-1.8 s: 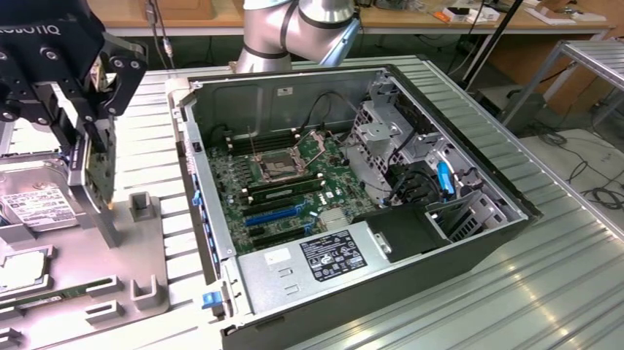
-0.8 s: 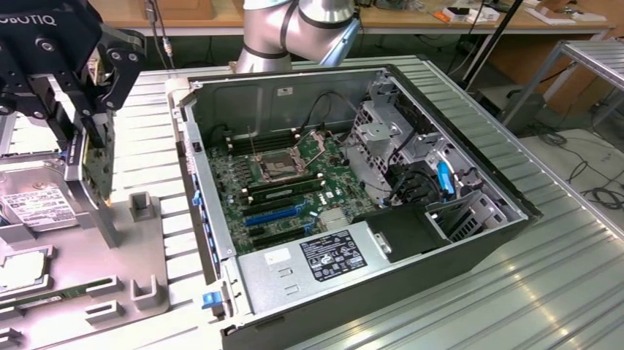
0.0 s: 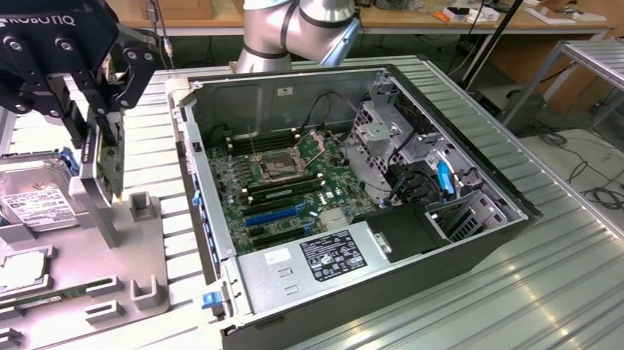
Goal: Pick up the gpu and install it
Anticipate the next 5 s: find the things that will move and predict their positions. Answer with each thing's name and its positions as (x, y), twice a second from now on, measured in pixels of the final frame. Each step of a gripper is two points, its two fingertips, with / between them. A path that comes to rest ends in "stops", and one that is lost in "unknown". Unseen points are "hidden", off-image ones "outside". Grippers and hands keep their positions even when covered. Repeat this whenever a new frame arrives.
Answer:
graphics card: (104, 137) (105, 137) (105, 137) (107, 137) (118, 136) (124, 136) (128, 135) (133, 135) (137, 134) (142, 134) (148, 133)
gripper: (202, 120)/(185, 121) (204, 120)/(187, 121) (204, 120)/(187, 121) (204, 120)/(187, 121) (215, 119)/(198, 120) (219, 119)/(202, 119) (222, 118)/(206, 119) (225, 118)/(208, 119) (227, 118)/(211, 119) (234, 117)/(218, 118) (240, 117)/(224, 117)

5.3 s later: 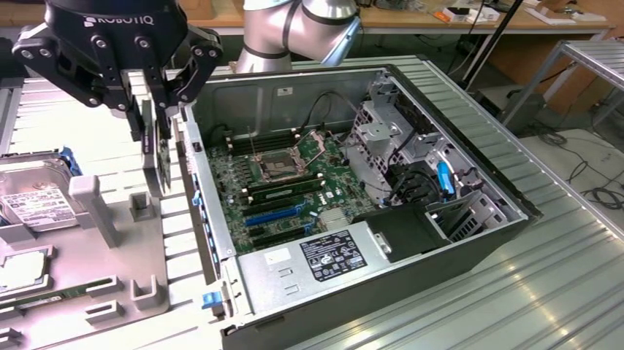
graphics card: (155, 132) (162, 132) (168, 131) (175, 130) (181, 129) (188, 129) (195, 128) (201, 127) (206, 126) (211, 126) (216, 125)
gripper: (245, 116)/(229, 117) (250, 116)/(234, 116) (258, 115)/(242, 116) (263, 115)/(247, 115) (268, 114)/(253, 115) (274, 114)/(259, 114) (279, 113)/(264, 114) (284, 113)/(269, 113) (288, 112)/(273, 113) (292, 112)/(277, 113) (296, 112)/(281, 112)

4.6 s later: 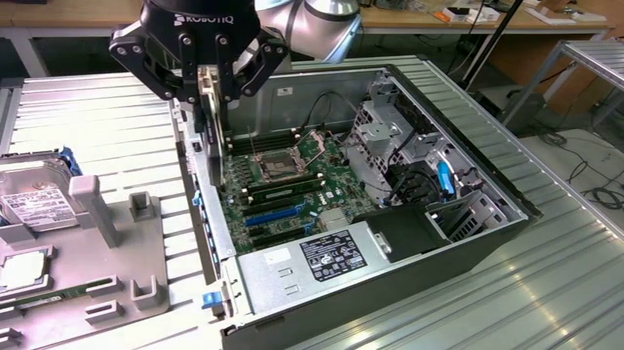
graphics card: (213, 125) (217, 125) (223, 124) (229, 123) (236, 122) (242, 121) (249, 121) (249, 121) (251, 120) (263, 119) (275, 117)
gripper: (293, 112)/(278, 113) (297, 112)/(282, 112) (301, 111)/(287, 112) (306, 111)/(291, 111) (311, 110)/(297, 111) (316, 110)/(302, 110) (323, 109)/(309, 110) (323, 109)/(309, 110) (323, 109)/(309, 110) (324, 109)/(309, 110) (331, 108)/(317, 109)

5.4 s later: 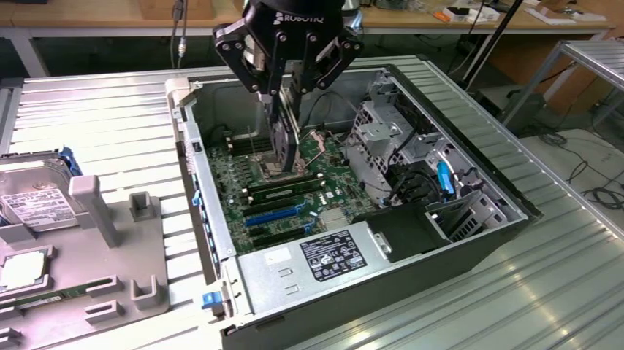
graphics card: (285, 116) (294, 114) (303, 113) (310, 113) stops
gripper: (351, 107)/(337, 107) (363, 106)/(349, 106) (369, 105)/(356, 106) (375, 105)/(362, 105) (380, 104)/(367, 105) stops

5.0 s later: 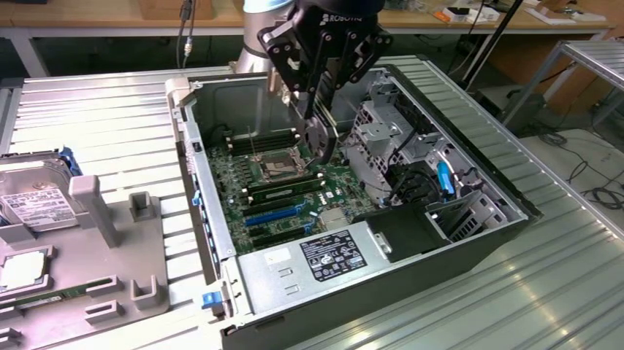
graphics card: (311, 111) (310, 111) (308, 111) (307, 110) (305, 110) (304, 109) (302, 109) (299, 108) (296, 108) stops

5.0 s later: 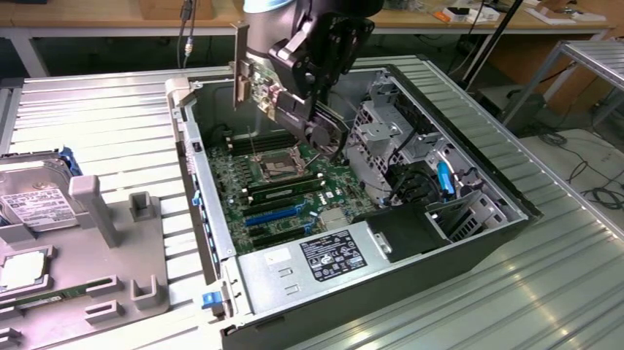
graphics card: (293, 107) (291, 107) (289, 107) (288, 107) (287, 107) (285, 108) (284, 108) stops

